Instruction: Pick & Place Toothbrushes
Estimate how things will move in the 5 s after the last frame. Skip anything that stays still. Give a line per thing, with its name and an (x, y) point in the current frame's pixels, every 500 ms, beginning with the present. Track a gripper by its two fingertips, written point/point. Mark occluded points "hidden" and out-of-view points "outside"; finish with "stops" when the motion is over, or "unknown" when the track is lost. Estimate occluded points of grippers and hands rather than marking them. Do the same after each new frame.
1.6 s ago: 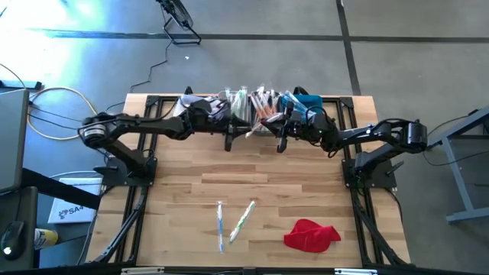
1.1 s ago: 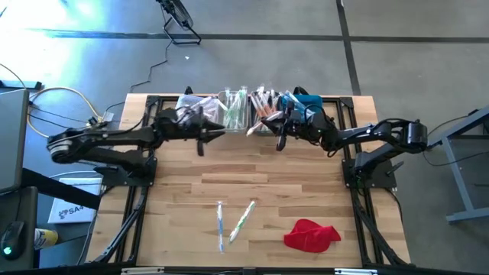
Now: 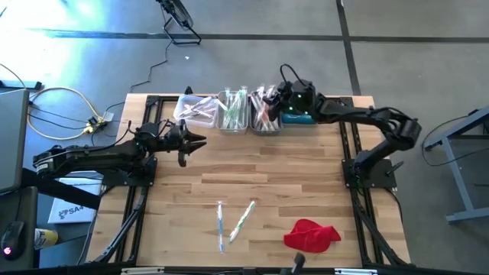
robot's right gripper: (264, 98)/(264, 98) (260, 105)/(261, 104) (260, 104)/(262, 102) (259, 101)/(262, 98) (262, 99)/(262, 98) (261, 109)/(261, 109) (261, 121)/(261, 121) (263, 126)/(263, 126) (266, 129)/(266, 129) (265, 138)/(265, 138) (265, 139)/(265, 139)

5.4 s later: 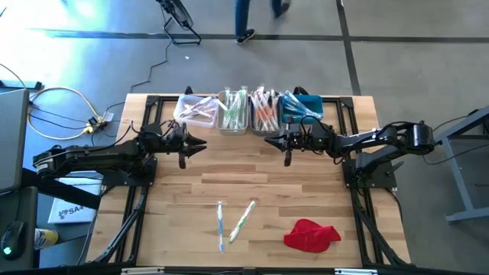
robot's left gripper: (207, 143)/(207, 147) (210, 152)/(209, 156) (209, 166)/(209, 168) (217, 173)/(217, 173) (229, 188)/(229, 188) (224, 197)/(224, 197) (221, 203)/(225, 205) (216, 206)/(226, 209) (216, 207)/(226, 210) (216, 211)/(226, 214) (213, 211)/(224, 213)
robot's right gripper: (265, 139)/(265, 139) (265, 141)/(265, 140) (272, 131)/(272, 131) (274, 127)/(274, 127) (275, 130)/(275, 130) (275, 131)/(275, 131) stops

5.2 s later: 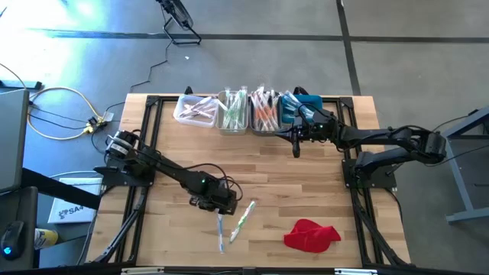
blue wrapped toothbrush: (220, 227) (209, 226) (205, 222) (199, 214) (193, 199) (212, 173) (238, 150) (256, 137) (265, 131) stops
robot's left gripper: (213, 212)/(222, 214) (213, 211)/(215, 212) (217, 208)/(218, 208) (206, 203)/(207, 203) (204, 188)/(205, 189) (222, 164)/(222, 164) (246, 140)/(246, 140) (263, 129)/(263, 130) (267, 123)/(267, 124) stops
robot's right gripper: (275, 134)/(275, 134) (275, 134)/(275, 134) (275, 134)/(275, 134) (276, 135)/(276, 135) (276, 135)/(276, 135) (277, 142)/(277, 142) (282, 147)/(282, 147) (280, 140)/(280, 140) (277, 136)/(278, 134) (270, 143)/(271, 132) (265, 142)/(266, 131)

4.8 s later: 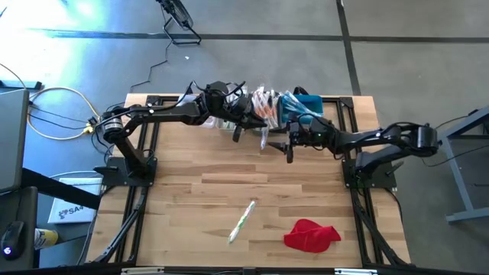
blue wrapped toothbrush: (265, 132) (265, 132) (265, 132) (264, 132) (264, 132) (264, 132) (265, 131) (274, 122) (285, 107) (292, 99) (294, 101)
robot's left gripper: (267, 124)/(267, 124) (267, 124)/(267, 124) (267, 124)/(267, 124) (267, 124)/(267, 124) (268, 121)/(267, 124) (268, 117)/(267, 125) (267, 116)/(266, 124) (255, 114)/(253, 122) (238, 123)/(236, 131) (229, 130)/(227, 138) (229, 133)/(227, 141)
robot's right gripper: (268, 142)/(269, 132) (264, 141)/(265, 131) (264, 137)/(265, 132) (264, 135)/(264, 135) (264, 135)/(264, 135) (264, 135)/(264, 135) (264, 135)/(264, 134) (273, 126)/(273, 125) (285, 112)/(285, 112) (296, 102)/(296, 102) (301, 102)/(301, 102)

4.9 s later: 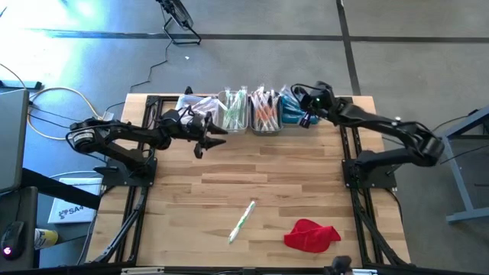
robot's left gripper: (229, 133)/(227, 141) (229, 133)/(227, 141) (229, 133)/(227, 141) (229, 133)/(227, 141) (229, 134)/(227, 141) (229, 134)/(227, 141) (229, 134)/(227, 141) (229, 136)/(228, 143) (230, 141)/(229, 147) (234, 157)/(234, 164) (238, 168)/(239, 172)
robot's right gripper: (301, 102)/(301, 102) (301, 104)/(301, 103) (305, 104)/(305, 104) (307, 108)/(307, 108) (307, 110)/(307, 105) (306, 107)/(306, 103) (290, 106)/(291, 103) (276, 131)/(277, 128) (273, 153)/(273, 150) (273, 152)/(273, 151) (283, 148)/(283, 148)

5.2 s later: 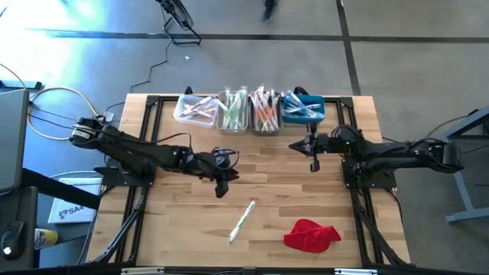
green wrapped toothbrush: (242, 222) (242, 222) (242, 222) (242, 222) (242, 222) (242, 222) (242, 222) (242, 222) (241, 221) (238, 217) (235, 211)
robot's left gripper: (238, 173)/(239, 176) (239, 183)/(240, 186) (244, 196)/(246, 199) (247, 204)/(249, 207) (247, 205)/(252, 211) (248, 202)/(254, 208) (248, 204)/(254, 211) (249, 205)/(254, 211) (251, 207)/(252, 208) (251, 209)/(251, 209) (250, 197)/(250, 197)
robot's right gripper: (288, 147)/(288, 147) (296, 141)/(296, 141) stops

